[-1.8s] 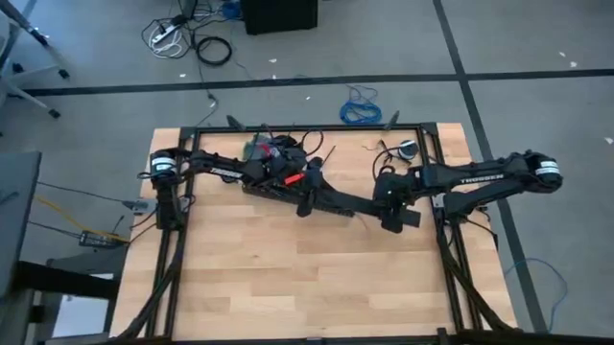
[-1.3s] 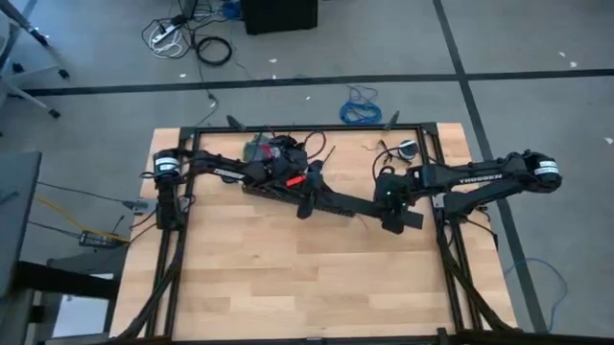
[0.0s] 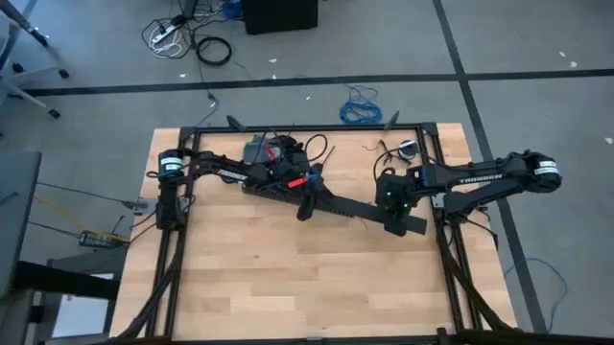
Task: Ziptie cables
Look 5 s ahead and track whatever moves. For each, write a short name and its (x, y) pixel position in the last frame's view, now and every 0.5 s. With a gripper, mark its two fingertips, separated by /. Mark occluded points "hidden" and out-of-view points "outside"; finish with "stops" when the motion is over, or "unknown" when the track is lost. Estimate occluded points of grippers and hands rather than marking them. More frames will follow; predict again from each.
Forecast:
right gripper: (384, 207)/(380, 220) (384, 207)/(380, 220) (384, 207)/(380, 220) (384, 207)/(380, 220) (384, 207)/(380, 220) (385, 207)/(381, 220) (384, 207)/(380, 221) (382, 204)/(377, 222) (372, 202)/(367, 221) (360, 203)/(356, 220) (359, 204)/(355, 217)

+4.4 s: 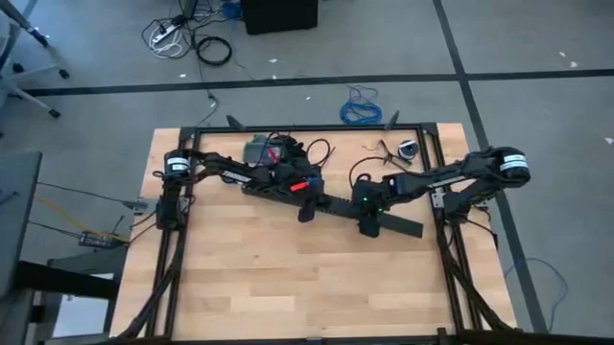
black slotted cable duct: (299, 198) (298, 199) (298, 200) (298, 201) (303, 207) (308, 212) stops
black zip tie: (323, 167) (321, 167) (321, 168) (320, 168) (317, 172) (316, 176) (318, 178) stops
bundle of thin cables: (301, 200) (300, 201) (300, 202) (299, 202) (304, 209) (308, 214) stops
left gripper: (327, 196)/(321, 208) (328, 196)/(322, 208) (331, 195)/(323, 207) (333, 195)/(324, 205) (331, 187)/(325, 196) (328, 183)/(326, 190) (327, 185)/(326, 191) (327, 185)/(325, 192) (327, 183)/(325, 190) (327, 184)/(325, 191) (329, 196)/(326, 203)
right gripper: (361, 202)/(356, 220) (359, 204)/(355, 218) (359, 204)/(356, 217) (360, 203)/(357, 217) (365, 204)/(363, 218) (370, 205)/(368, 219) (371, 206)/(369, 221) (371, 206)/(370, 220) (369, 203)/(368, 218) stops

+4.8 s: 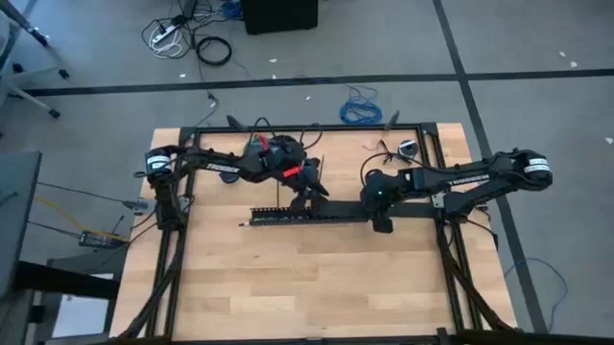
left gripper: (329, 194)/(326, 200) (330, 200)/(325, 206) (331, 202)/(326, 207) (332, 202)/(328, 207) (333, 203)/(328, 208) (333, 204)/(328, 209) (333, 204)/(328, 209) (333, 205)/(328, 210) (334, 208)/(329, 213) (332, 209)/(327, 214) (325, 208)/(319, 214)

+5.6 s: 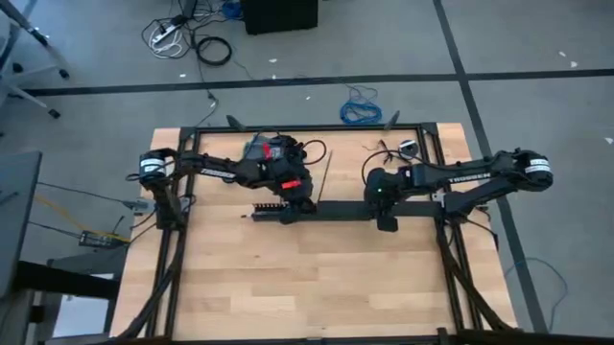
black slotted cable duct: (312, 212) (312, 212) (308, 213) (301, 216) (285, 216) (275, 221) (272, 225) stops
flat black duct cover: (378, 209) (378, 209) (378, 209) (377, 209) (374, 210) (362, 213) (353, 215) (351, 216) (352, 219) stops
black zip tie: (324, 176) (324, 178) (321, 180) (318, 183) (300, 186) (291, 190) stops
black zip tie: (282, 183) hidden hidden hidden hidden hidden hidden (245, 197) stops
bundle of thin cables: (312, 214) (312, 214) (308, 214) (301, 216) (285, 217) (275, 222) (273, 226) stops
left gripper: (316, 206)/(309, 214) (307, 204)/(302, 214) (298, 204)/(295, 216) (291, 206)/(288, 218) (273, 209)/(273, 221) (261, 214)/(262, 225) (257, 217)/(258, 228) (267, 215)/(264, 226) (284, 210)/(279, 222) (296, 210)/(289, 223) (301, 213)/(291, 226)
right gripper: (371, 201)/(370, 216) (371, 201)/(370, 216) (371, 201)/(370, 216) (370, 201)/(369, 216) (368, 202)/(367, 216) (356, 205)/(356, 219) (346, 208)/(346, 222) (343, 210)/(344, 224) (343, 211)/(343, 226) stops

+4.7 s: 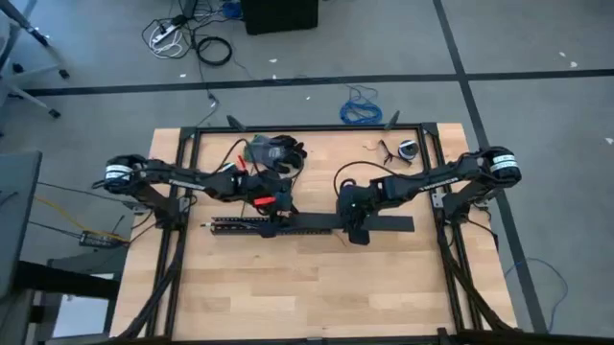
flat black duct cover: (351, 222) (353, 224) (355, 225) (353, 225) (352, 226) (352, 226) (352, 227) (353, 227) (352, 231) (357, 233) (358, 234)

